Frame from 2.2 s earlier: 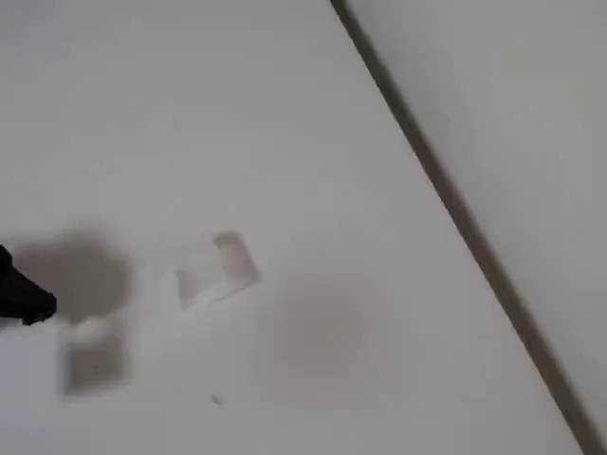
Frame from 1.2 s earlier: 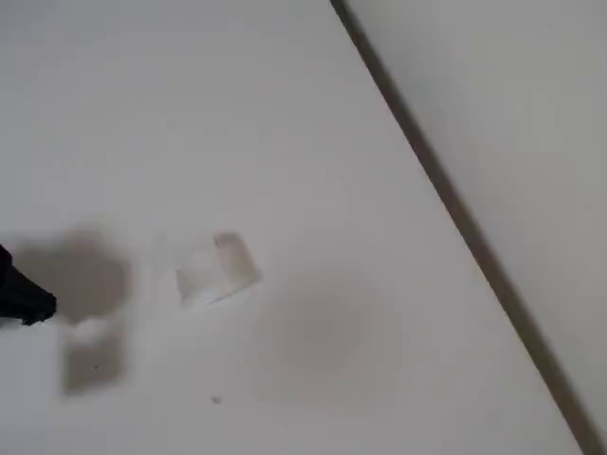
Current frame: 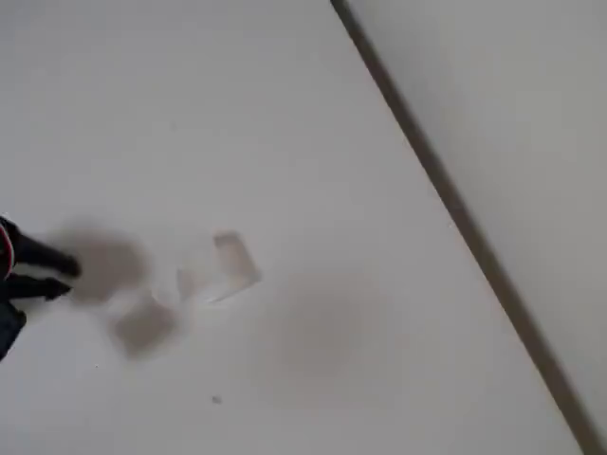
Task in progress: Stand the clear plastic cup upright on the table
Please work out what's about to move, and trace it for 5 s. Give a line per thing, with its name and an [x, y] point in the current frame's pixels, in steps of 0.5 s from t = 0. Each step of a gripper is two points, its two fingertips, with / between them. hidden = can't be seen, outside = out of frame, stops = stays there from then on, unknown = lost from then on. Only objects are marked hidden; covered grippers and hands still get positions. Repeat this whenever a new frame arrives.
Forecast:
clear plastic cup: [194, 275] [190, 265] [189, 240] [190, 211] [178, 227] [169, 252] [177, 263] [179, 265] stops
black robot gripper: [79, 270]/[69, 289] [172, 218]/[118, 240] [202, 193]/[149, 226] [215, 174]/[175, 221] [198, 196]/[186, 250] [173, 220]/[193, 286] [149, 214]/[198, 311] [118, 236]/[156, 312] [85, 265]/[102, 308] [52, 294]/[48, 304] [52, 294]/[48, 304]

